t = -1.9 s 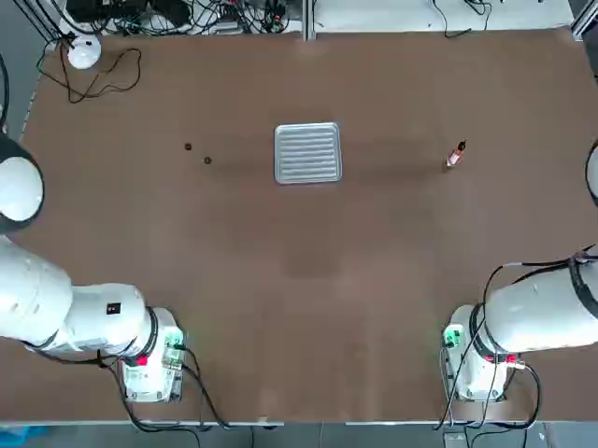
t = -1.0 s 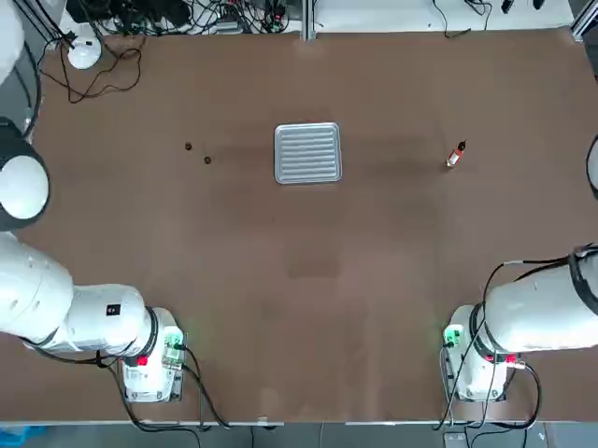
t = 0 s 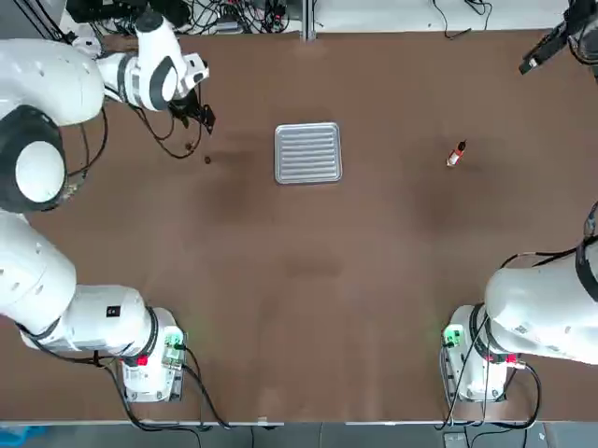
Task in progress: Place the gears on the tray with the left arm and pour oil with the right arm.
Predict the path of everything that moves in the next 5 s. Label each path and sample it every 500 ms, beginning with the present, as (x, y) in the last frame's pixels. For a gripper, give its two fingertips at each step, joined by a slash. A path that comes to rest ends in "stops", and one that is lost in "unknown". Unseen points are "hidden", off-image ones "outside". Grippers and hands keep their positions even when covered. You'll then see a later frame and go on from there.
small black gear: (207, 161) (207, 161) (207, 161) (207, 161) (207, 161) (207, 161) (207, 161) (207, 161) (208, 161) (212, 159) (251, 136)
small oil bottle with red label: (456, 155) (456, 155) (456, 155) (456, 155) (456, 155) (456, 155) (456, 154) (455, 151) (453, 141) (453, 126) (449, 118)
left gripper: (186, 127)/(209, 133) (194, 152)/(217, 160) (194, 153)/(218, 160) (197, 156)/(217, 162) (199, 158)/(216, 163) (199, 158)/(215, 163) (200, 159)/(215, 163) (202, 160)/(213, 164) (205, 162)/(212, 164) (209, 160)/(215, 162) (248, 136)/(254, 138)
right gripper: (523, 60)/(521, 72) (495, 101)/(500, 119) (468, 135)/(474, 158) (459, 136)/(464, 162) (451, 145)/(455, 168) (451, 146)/(453, 165) (451, 148)/(451, 162) (450, 145)/(450, 157) (447, 136)/(449, 147) (446, 120)/(449, 131) (442, 113)/(445, 122)

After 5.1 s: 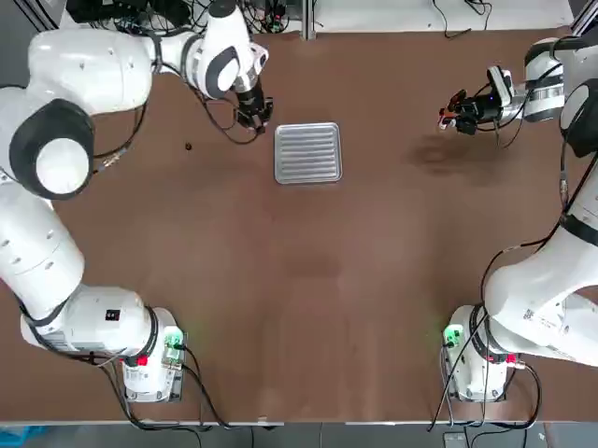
small black gear: (261, 130) (303, 144) (311, 156) stops
small oil bottle with red label: (448, 117) (439, 121) (435, 115) (432, 111) (435, 104) (434, 100) (428, 104) (419, 108) (413, 119) (410, 121) (407, 121)
left gripper: (258, 130)/(263, 132) (300, 145)/(306, 146) (307, 156)/(314, 157) (304, 152)/(313, 152) (289, 143)/(314, 137) (264, 113)/(289, 109) (229, 95)/(254, 94) (199, 100)/(223, 100) (187, 113)/(209, 115) (180, 117)/(202, 121) (174, 118)/(196, 124)
right gripper: (441, 112)/(444, 121) (434, 115)/(436, 124) (429, 107)/(432, 118) (427, 103)/(429, 113) (430, 96)/(433, 106) (428, 93)/(431, 103) (422, 96)/(425, 105) (413, 100)/(416, 110) (407, 112)/(410, 122) (404, 114)/(407, 124) (401, 114)/(404, 124)

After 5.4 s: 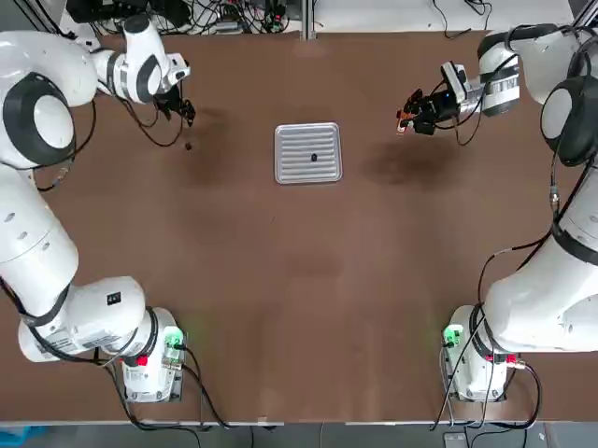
small black gear: (189, 147) (189, 147) (189, 147) (189, 147) (189, 147) (191, 142) (219, 130) (259, 124) (278, 132) (291, 143) (297, 151)
small oil bottle with red label: (405, 120) (406, 120) (406, 117) (406, 114) (406, 111) (406, 111) (406, 112) (404, 112) (400, 112) (396, 112) (387, 112)
left gripper: (169, 119)/(191, 126) (177, 143)/(197, 148) (179, 145)/(195, 150) (181, 148)/(193, 152) (185, 147)/(192, 149) (188, 142)/(194, 144) (216, 130)/(222, 132) (256, 125)/(263, 126) (275, 133)/(282, 134) (288, 144)/(295, 145) (293, 146)/(302, 147)
right gripper: (399, 114)/(402, 124) (399, 113)/(403, 123) (399, 110)/(403, 121) (400, 108)/(404, 118) (401, 105)/(404, 114) (401, 105)/(404, 114) (400, 105)/(403, 115) (398, 105)/(401, 115) (395, 105)/(398, 115) (391, 105)/(394, 115) (382, 104)/(385, 114)

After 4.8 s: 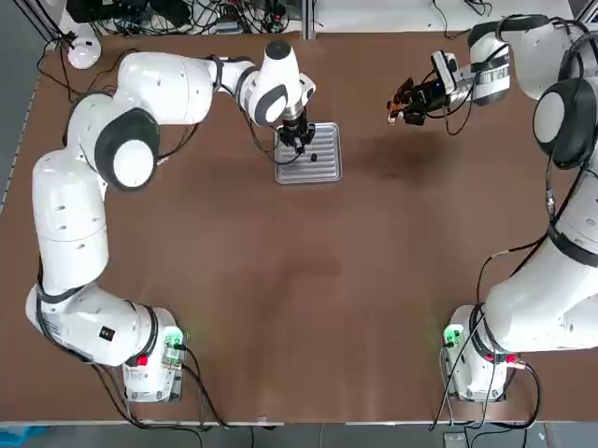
small oil bottle with red label: (393, 112) (378, 111) (363, 110) (346, 114) (331, 122) (323, 127) (320, 129) (317, 131) (315, 136) (313, 141) (311, 146)
left gripper: (296, 151)/(303, 152) (288, 139)/(302, 139) (279, 127)/(301, 126) (263, 105)/(288, 106) (241, 83)/(265, 86) (214, 61)/(240, 66) (175, 38)/(202, 43) (131, 17)/(157, 22) outside outside outside
right gripper: (389, 105)/(392, 115) (373, 103)/(376, 113) (358, 101)/(360, 112) (341, 106)/(343, 116) (326, 115)/(327, 123) (318, 120)/(319, 127) (315, 122)/(315, 127) (313, 123)/(312, 128) (310, 127)/(313, 133) (308, 130)/(313, 137) (306, 133)/(314, 142)

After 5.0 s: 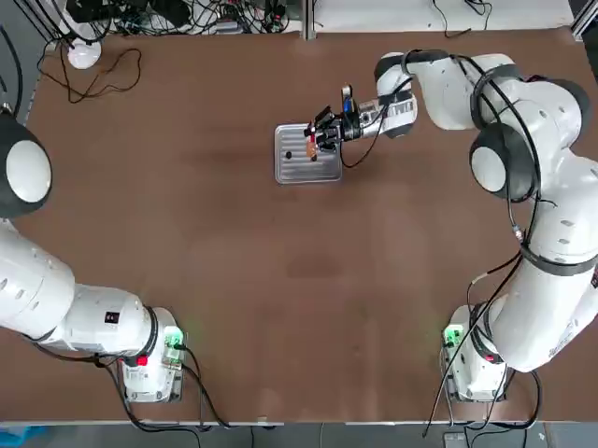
small oil bottle with red label: (311, 146) (310, 146) (308, 147) (310, 147) (320, 143) (355, 129) (391, 128) (426, 131) (449, 136) (456, 147) (455, 166)
right gripper: (306, 133)/(314, 142) (303, 135)/(314, 144) (303, 137)/(313, 148) (304, 138)/(315, 148) (314, 135)/(325, 145) (348, 122)/(359, 131) (385, 122)/(393, 128) (420, 127)/(423, 132) (444, 132)/(444, 137) (449, 142)/(454, 149) (449, 159)/(453, 169)

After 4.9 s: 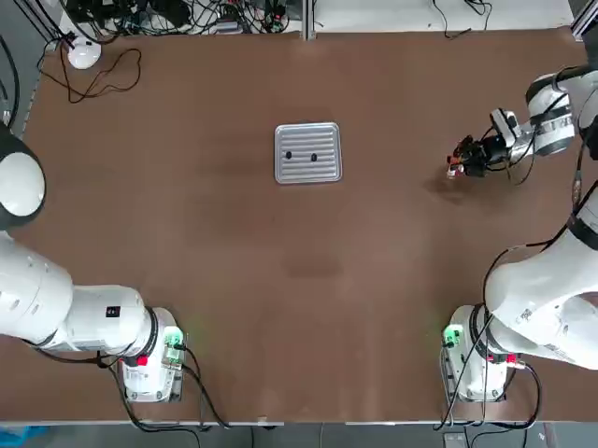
right gripper: (448, 159)/(453, 168) (450, 161)/(454, 171) (452, 164)/(456, 175) (454, 167)/(457, 178) (454, 159)/(461, 182) (467, 148)/(475, 177) (487, 136)/(496, 166) (524, 87)/(533, 113) (530, 59)/(544, 73) (527, 37)/(546, 38) (525, 16)/(548, 4)

